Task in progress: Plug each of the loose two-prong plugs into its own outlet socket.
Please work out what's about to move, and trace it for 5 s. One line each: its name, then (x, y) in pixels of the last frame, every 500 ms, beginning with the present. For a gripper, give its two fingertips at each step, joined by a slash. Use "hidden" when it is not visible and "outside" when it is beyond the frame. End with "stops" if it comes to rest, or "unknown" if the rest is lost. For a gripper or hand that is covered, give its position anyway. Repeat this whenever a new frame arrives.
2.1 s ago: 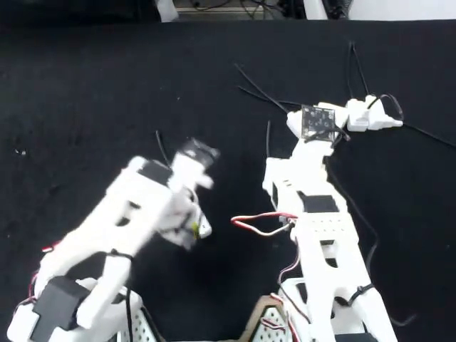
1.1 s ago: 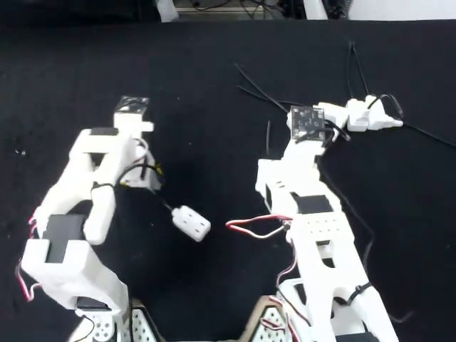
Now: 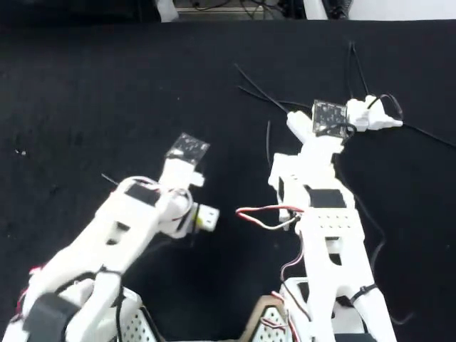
white two-prong plug with black cord: (283, 212) (283, 212) (283, 212) (283, 212) (279, 214) hidden hidden (212, 193) (191, 160) (181, 151) (175, 153)
left gripper: (199, 227)/(190, 232) (211, 221)/(200, 226) (183, 198)/(167, 203) (160, 184)/(138, 190) (155, 182)/(130, 189) (155, 182)/(130, 189) (155, 182)/(130, 189) (139, 179)/(114, 185) (154, 179)/(123, 183) (167, 177)/(132, 179) (173, 177)/(136, 177)
right gripper: (289, 197)/(310, 195) (289, 196)/(311, 194) (285, 191)/(308, 189) (275, 199)/(299, 193) (268, 208)/(285, 202) (248, 197)/(260, 192) (216, 174)/(227, 170) (206, 187)/(217, 183) (188, 156)/(198, 150) (179, 147)/(189, 140) (174, 148)/(183, 141)

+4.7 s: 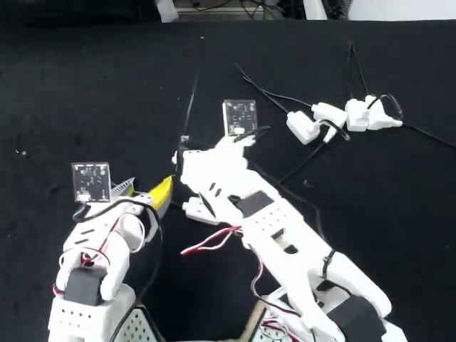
white two-prong plug with black cord: (180, 154) (172, 152) (196, 176) (209, 194) (196, 181) (172, 150) (167, 151) (170, 161) hidden (195, 175) (195, 175)
left gripper: (172, 176)/(135, 177) (173, 177)/(136, 177) (133, 188)/(101, 191) (117, 192)/(87, 196) (134, 187)/(101, 189) (164, 179)/(125, 176) (169, 175)/(134, 170) (167, 173)/(133, 169) (160, 172)/(126, 172) (141, 178)/(105, 186) (137, 179)/(100, 189)
right gripper: (178, 150)/(188, 143) (171, 148)/(180, 140) (190, 170)/(200, 163) (200, 187)/(211, 179) (189, 174)/(199, 167) (168, 144)/(178, 137) (163, 144)/(173, 137) (166, 157)/(177, 149) (168, 166)/(184, 155) (184, 166)/(202, 159) (189, 169)/(203, 164)

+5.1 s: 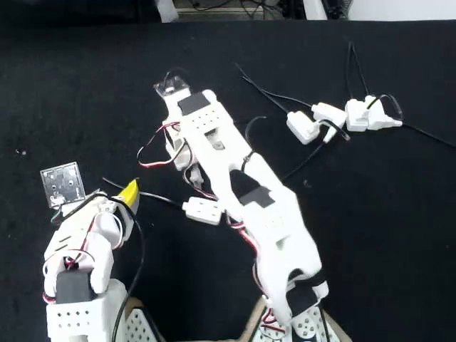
white two-prong plug with black cord: (195, 175) (217, 161) (190, 159) (187, 165) (186, 164) (184, 163) (166, 161) (158, 160) (163, 161) (172, 162) (182, 164)
left gripper: (137, 179)/(100, 189) (137, 179)/(100, 189) (137, 179)/(100, 189) (137, 179)/(100, 189) (137, 179)/(100, 189) (137, 179)/(100, 189) (125, 175)/(90, 188) (115, 175)/(80, 189) (113, 175)/(77, 189) (111, 173)/(76, 188) (110, 171)/(74, 188)
right gripper: (190, 170)/(202, 165) (212, 157)/(224, 154) (185, 154)/(196, 151) (183, 162)/(193, 155) (184, 164)/(193, 155) (182, 163)/(190, 153) (166, 163)/(173, 151) (161, 167)/(165, 150) (167, 169)/(170, 151) (176, 171)/(180, 154) (185, 172)/(190, 156)

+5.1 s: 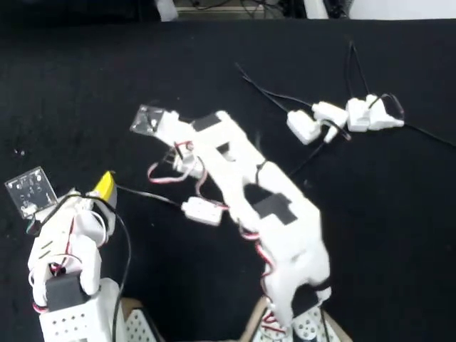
white two-prong plug with black cord: (184, 164) (171, 162) (170, 162) (169, 161) (169, 163) (169, 134) (173, 114) (191, 124) hidden hidden hidden
left gripper: (110, 171)/(74, 187) (110, 171)/(75, 187) (110, 171)/(75, 187) (110, 171)/(75, 187) (110, 171)/(75, 187) (110, 171)/(75, 187) (110, 170)/(74, 187) (107, 167)/(72, 184) (116, 167)/(80, 182) (141, 172)/(106, 178) (160, 175)/(126, 173)
right gripper: (187, 172)/(192, 157) (177, 168)/(179, 155) (175, 168)/(177, 155) (173, 167)/(175, 155) (173, 170)/(175, 157) (173, 141)/(176, 128) (177, 122)/(181, 108) (195, 142)/(200, 127) (192, 180)/(198, 168) (181, 189)/(187, 178) (171, 196)/(178, 185)

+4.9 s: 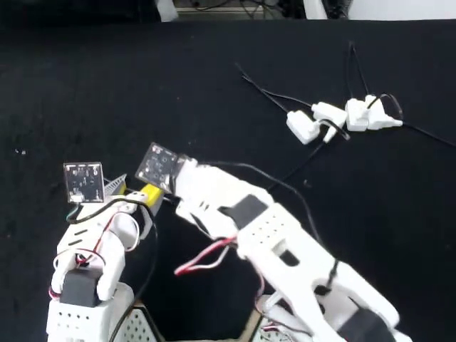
white two-prong plug with black cord: hidden hidden hidden hidden (175, 188) (193, 190) (214, 192) (228, 193) (221, 188) (215, 192) (214, 192)
left gripper: (161, 175)/(126, 174) (156, 175)/(124, 171) (156, 175)/(124, 171) (158, 174)/(124, 173) (160, 173)/(124, 175) (160, 181)/(126, 184) (159, 191)/(128, 195) (157, 208)/(132, 212) (143, 218)/(124, 221) (134, 222)/(118, 226) (135, 223)/(119, 227)
right gripper: (172, 196)/(179, 185) (169, 194)/(176, 183) (169, 194)/(176, 183) (172, 195)/(179, 184) (175, 196)/(182, 186) (193, 198)/(200, 186) (216, 199)/(222, 187) (230, 201)/(234, 188) (223, 196)/(225, 182) (217, 199)/(219, 186) (216, 199)/(218, 187)

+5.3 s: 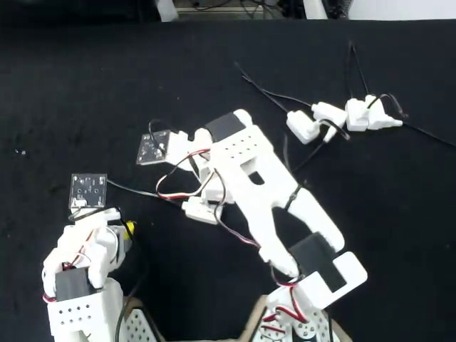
white outlet socket with black cord: (203, 211) (202, 211) (202, 212) (198, 212) (191, 214) (183, 218) (179, 215) (173, 211) (212, 177) (249, 152) (284, 130)
white two-prong plug with black cord: (213, 192) (216, 195) (219, 197) (212, 195) (201, 199) (190, 207) (183, 209) (176, 207) (212, 173) (249, 149) (284, 129)
left gripper: (135, 223)/(119, 227) (135, 223)/(119, 227) (135, 223)/(119, 227) (135, 223)/(119, 227) (135, 223)/(119, 227) (135, 223)/(119, 227) (130, 223)/(114, 226) (105, 218)/(89, 225) (99, 217)/(83, 224) (101, 216)/(86, 223) (104, 215)/(88, 222)
right gripper: (215, 199)/(218, 187) (218, 202)/(221, 189) (221, 204)/(223, 191) (214, 202)/(216, 189) (204, 206)/(205, 193) (193, 213)/(195, 201) (186, 215)/(188, 202) (178, 214)/(182, 201) (212, 179)/(219, 168) (246, 154)/(256, 145) (279, 132)/(292, 127)

